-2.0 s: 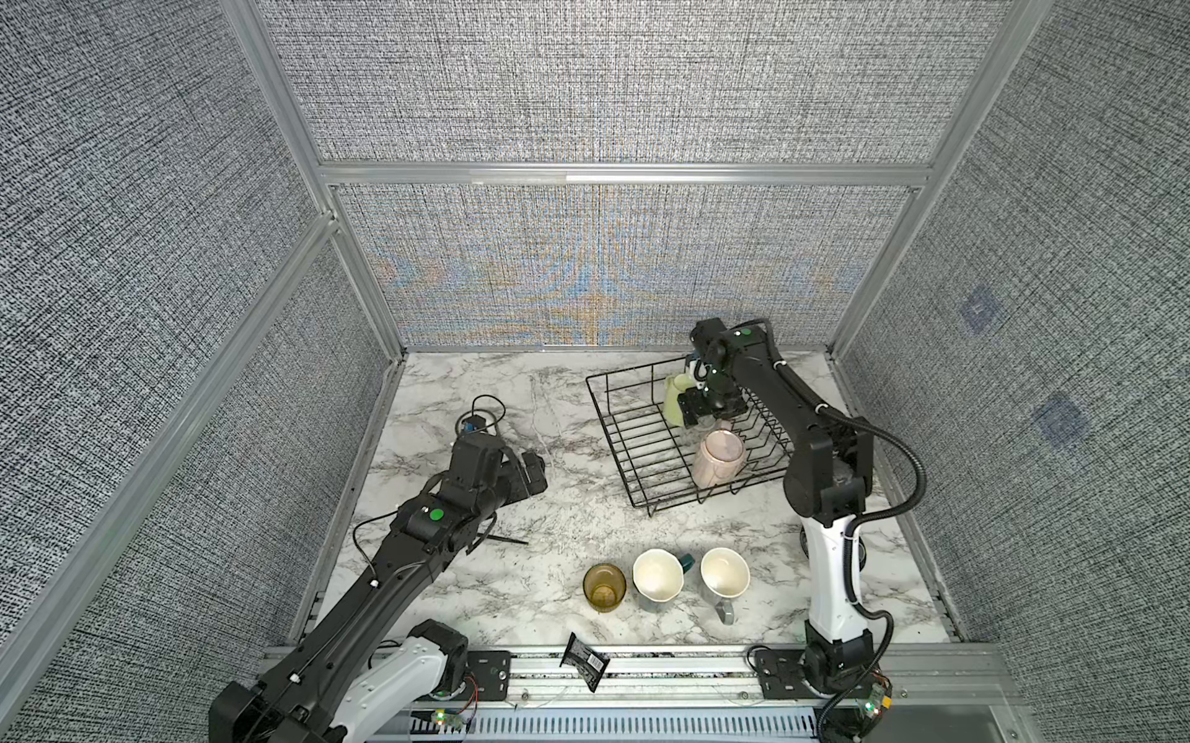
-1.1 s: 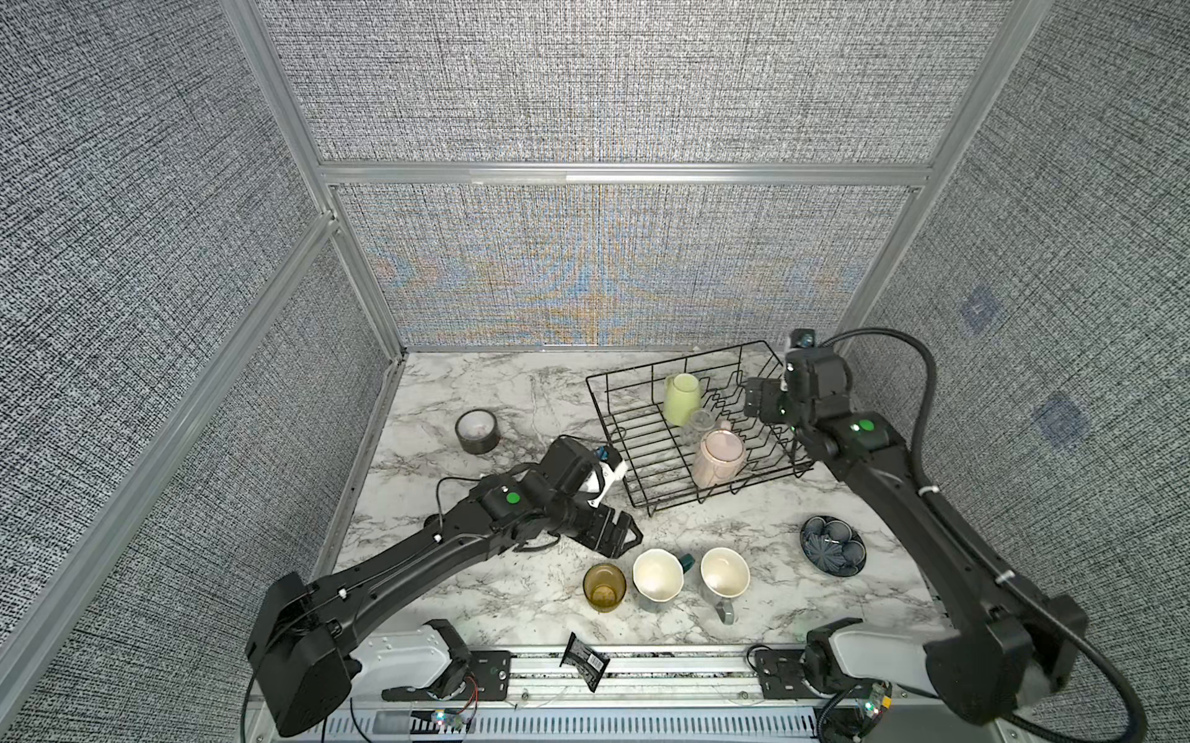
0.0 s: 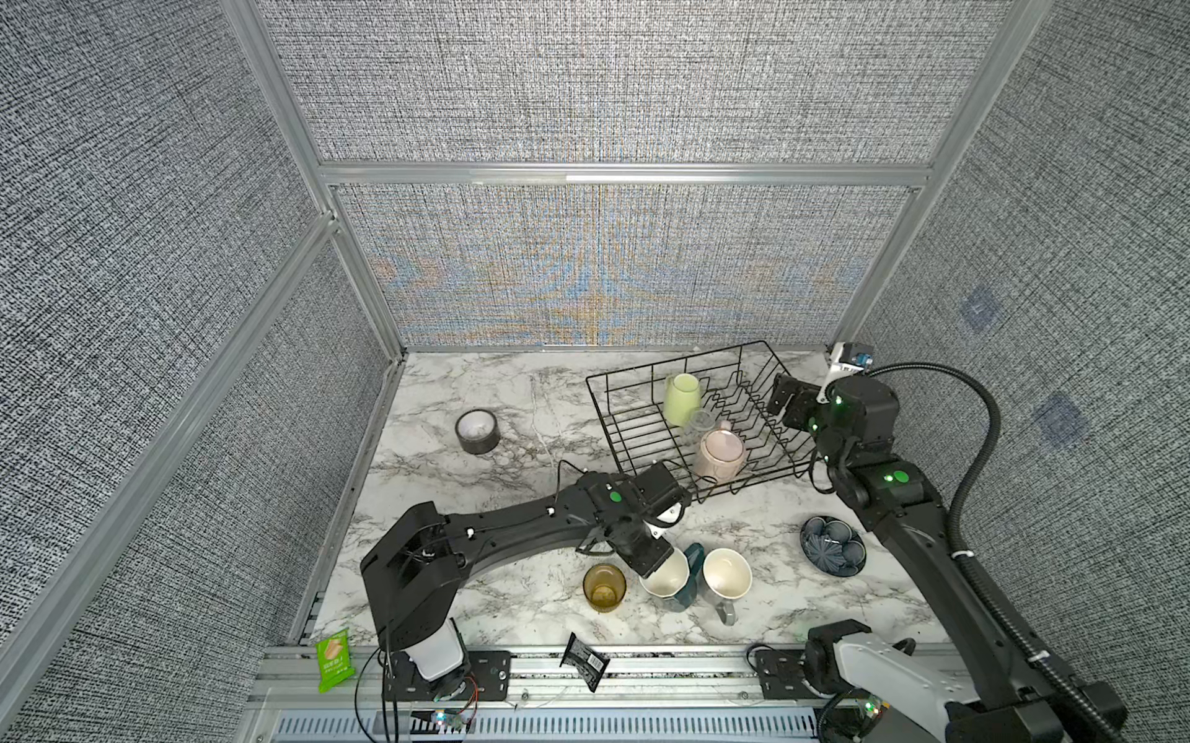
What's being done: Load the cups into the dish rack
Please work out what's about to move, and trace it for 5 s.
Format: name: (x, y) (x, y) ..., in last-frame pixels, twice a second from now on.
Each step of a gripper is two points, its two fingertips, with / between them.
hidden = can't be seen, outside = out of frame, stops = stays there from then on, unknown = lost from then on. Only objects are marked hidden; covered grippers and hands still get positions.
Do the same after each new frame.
teal mug: (673, 574) (648, 551) (626, 473) (637, 434) (647, 420) (640, 416) stops
robot's left gripper: (652, 560)/(654, 562) (633, 541)/(636, 544) (584, 458)/(587, 459) (611, 423)/(613, 424) (623, 412)/(624, 413) (621, 410)/(622, 410) (622, 412)/(623, 413) (621, 413)/(621, 413) (619, 410)/(620, 410) (618, 409)/(624, 409) (572, 411)/(600, 409)
robot's right gripper: (779, 376)/(832, 390) (763, 380)/(812, 389) (691, 424)/(703, 394) (670, 447)/(664, 418) (655, 432)/(637, 415) (640, 421)/(623, 409) (635, 430)/(622, 415) (630, 425)/(619, 415) (628, 417)/(615, 414) (624, 419)/(615, 417) (631, 401)/(642, 401)

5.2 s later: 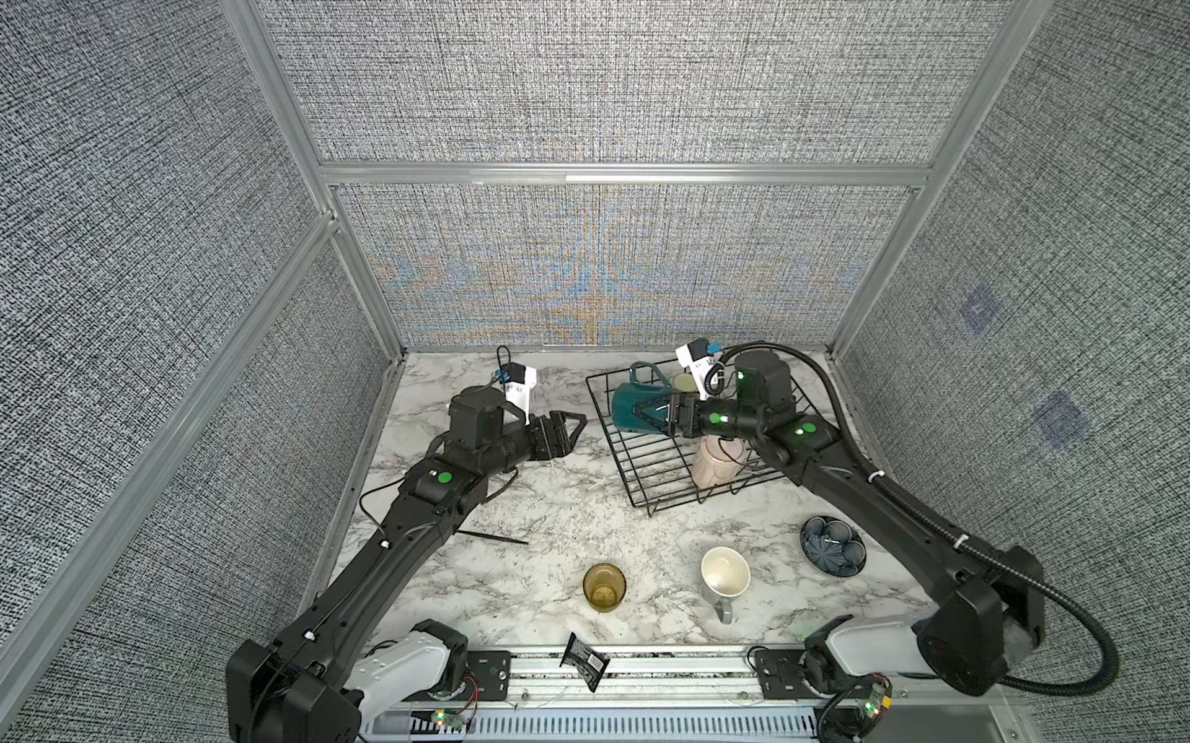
robot's left gripper: (553, 422)/(585, 419) (509, 450)/(547, 444) (496, 470)/(535, 464) (499, 473)/(538, 467) (501, 477)/(539, 470) (504, 480)/(542, 473) (509, 481)/(546, 473) (542, 484)/(574, 480) (575, 513)/(605, 521) (576, 561)/(603, 569) (588, 585)/(590, 585)
robot's right gripper: (635, 408)/(656, 407) (631, 408)/(664, 400) (632, 411)/(665, 400) (625, 418)/(658, 407) (622, 419)/(654, 408) (623, 420)/(657, 408) (621, 418)/(655, 406) (618, 410)/(658, 397) (633, 397)/(677, 383) (676, 383)/(727, 373) (680, 384)/(731, 376)

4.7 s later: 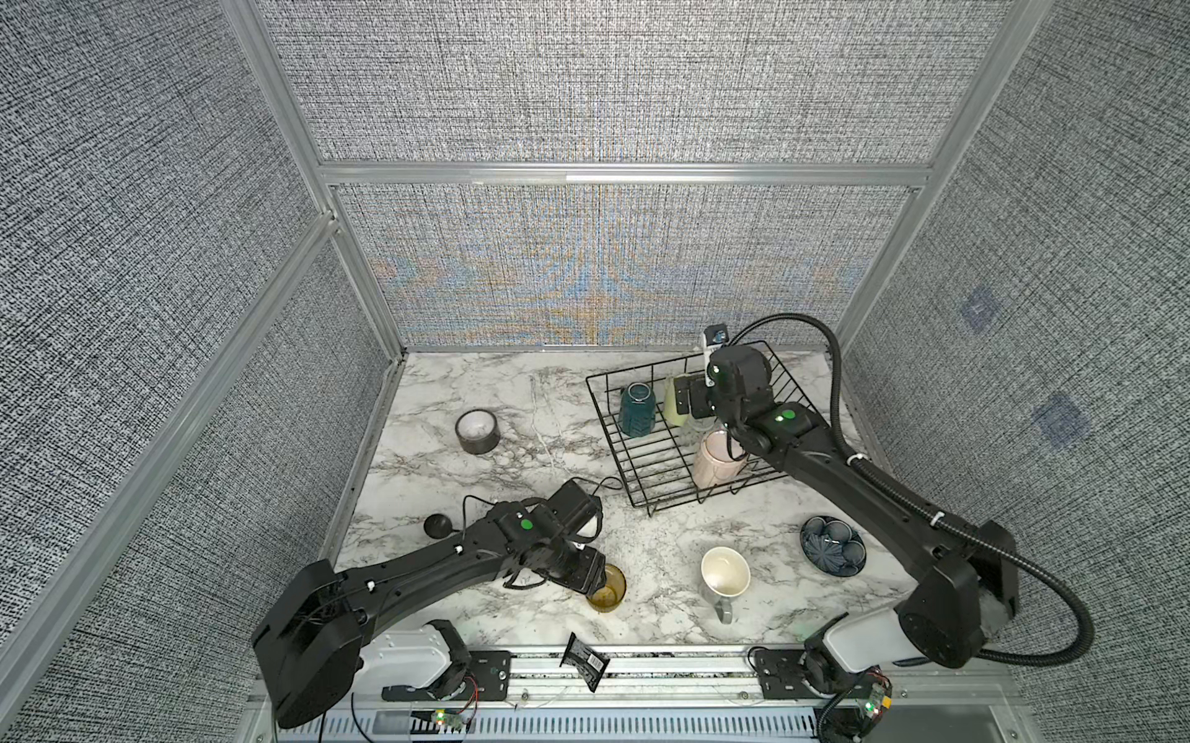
amber glass tumbler: (604, 587) (606, 571) (614, 527) (621, 509) (627, 493) (628, 481) (635, 473) (643, 448) (650, 432) (651, 438) (650, 442)
robot's left gripper: (577, 574)/(604, 584) (591, 580)/(594, 581) (596, 529)/(599, 529) (611, 508)/(613, 507) (619, 496)/(620, 496) (622, 488)/(623, 487) (628, 479)/(629, 478) (619, 472)/(627, 462) (572, 474)/(587, 459) (561, 488)/(580, 472) (551, 494)/(572, 481)
robot's right gripper: (680, 381)/(730, 373) (681, 390)/(731, 382) (657, 428)/(696, 404) (647, 498)/(660, 439) (642, 525)/(639, 469) (632, 505)/(634, 464) (625, 497)/(630, 451) (630, 473)/(637, 435) (642, 446)/(656, 420) (644, 447)/(666, 430) (640, 448)/(665, 433)

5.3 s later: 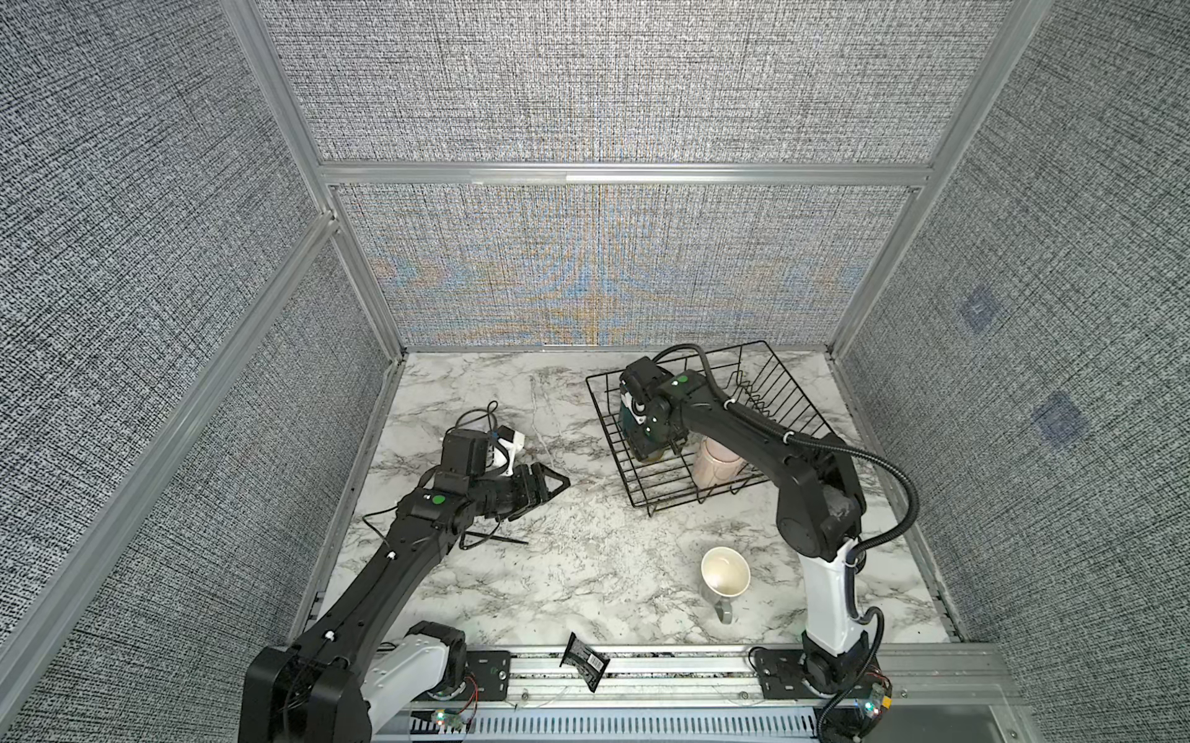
gray mug with cream interior: (725, 578) (725, 578) (725, 578) (725, 578) (725, 578) (720, 578) (712, 575) (697, 546) (676, 505) (646, 457) (634, 447)
robot's left gripper: (546, 496)/(569, 483) (544, 497)/(567, 486) (547, 486)/(569, 479) (618, 491)/(642, 503) (690, 518)/(718, 547) (690, 539)/(715, 567) (698, 559)/(700, 561) (689, 546)/(692, 550) (655, 492)/(658, 493) (626, 442)/(629, 443) (617, 428)/(620, 431)
robot's right gripper: (637, 450)/(664, 436) (638, 459)/(668, 442) (642, 444)/(674, 428) (696, 415)/(748, 404) (775, 404)/(825, 421) (783, 410)/(830, 430) (784, 412)/(830, 433) (775, 415)/(819, 434) (754, 408)/(793, 421) (717, 403)/(741, 409) (672, 410)/(668, 434)

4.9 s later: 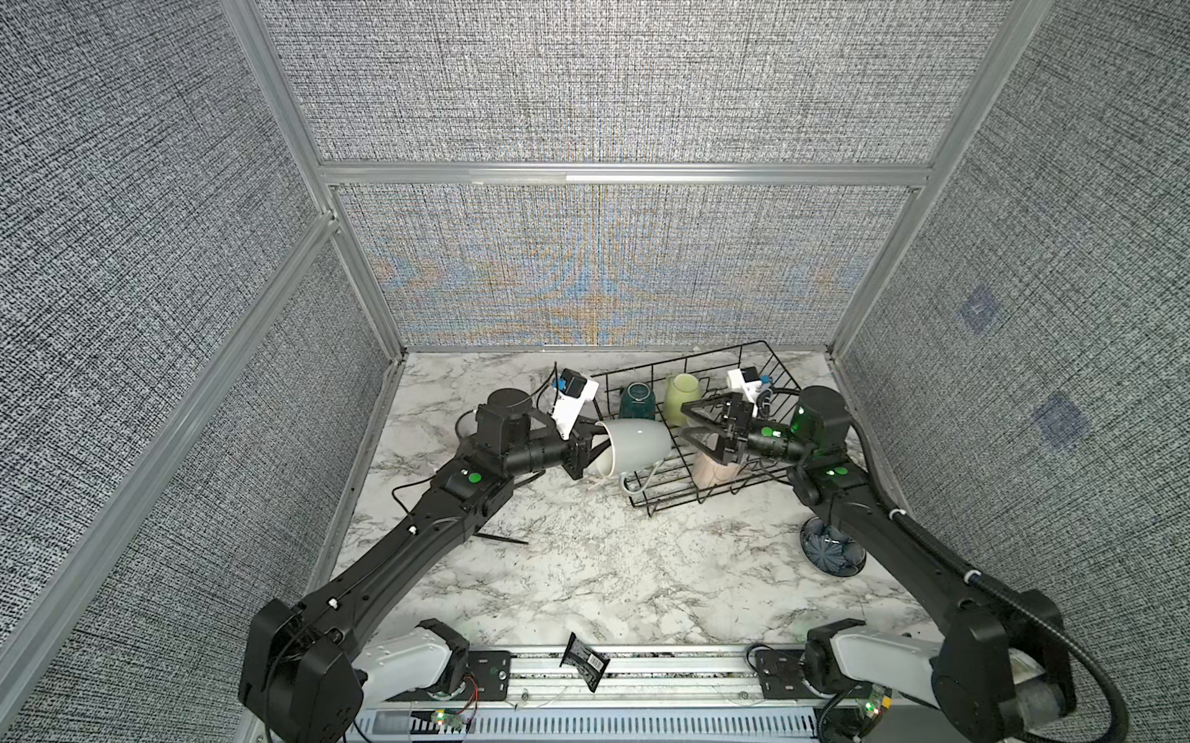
gray mug with cream interior: (634, 450) (636, 438) (640, 432) (643, 437) (640, 442) (641, 441) (641, 438) (649, 437) (657, 439) (656, 449) (654, 464)
robot's left gripper: (617, 429)/(620, 432) (622, 416)/(624, 419) (629, 410)/(632, 413) (634, 418)/(635, 420) (628, 423)/(630, 426) (634, 427)/(635, 429) (625, 419)/(634, 428) (601, 416)/(617, 424) (545, 431)/(580, 436) (522, 443)/(560, 445) (508, 449)/(549, 450)
robot's right gripper: (682, 408)/(681, 432) (645, 424)/(638, 442) (630, 430)/(624, 443) (633, 427)/(626, 442) (632, 440)/(627, 453) (629, 443)/(627, 456) (625, 436)/(626, 447) (639, 436)/(656, 442) (651, 454)/(683, 443) (651, 466)/(666, 436) (661, 488)/(664, 455)

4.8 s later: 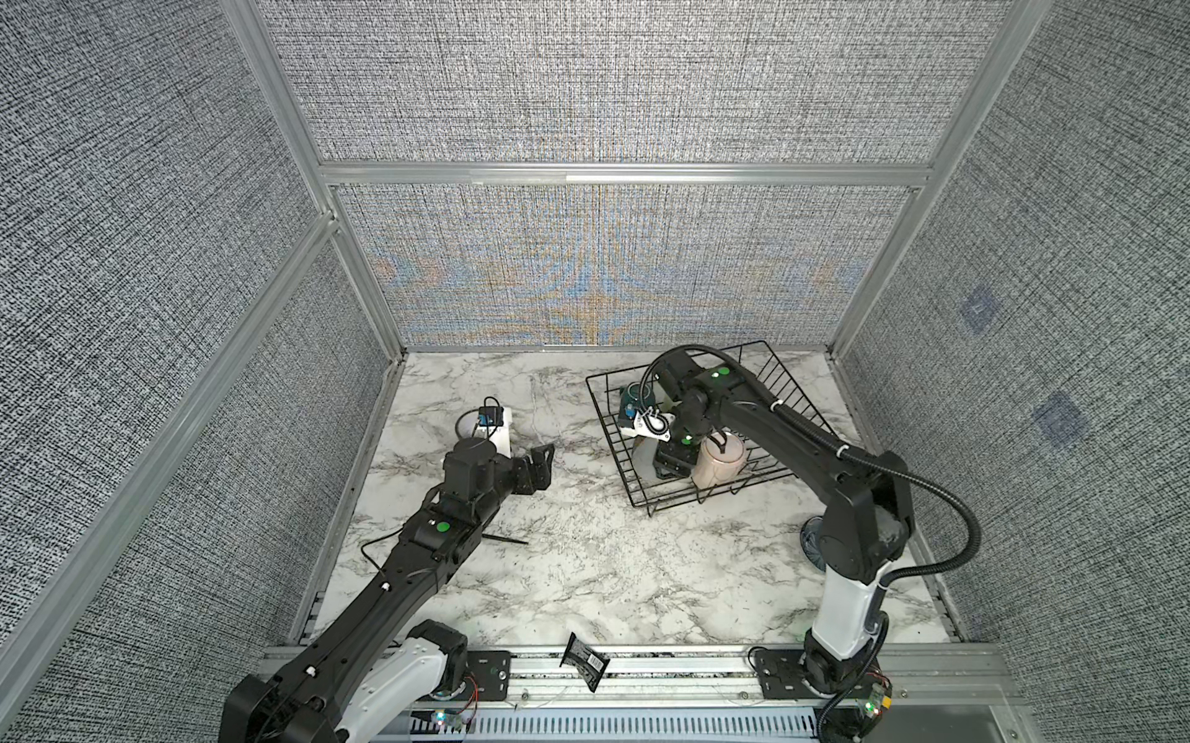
robot's left gripper: (511, 447)/(552, 447) (505, 451)/(547, 452) (505, 451)/(547, 451) (501, 452)/(543, 451) (499, 455)/(540, 452) (498, 453)/(540, 450) (494, 457)/(536, 454) stops
robot's right gripper: (660, 475)/(669, 443) (666, 496)/(665, 463) (668, 493)/(666, 460) (671, 496)/(671, 463) (669, 497)/(670, 463) (667, 498)/(668, 462) (673, 495)/(674, 459) (685, 489)/(686, 456) (684, 469)/(686, 433) (665, 461)/(679, 422) (647, 470)/(682, 446)

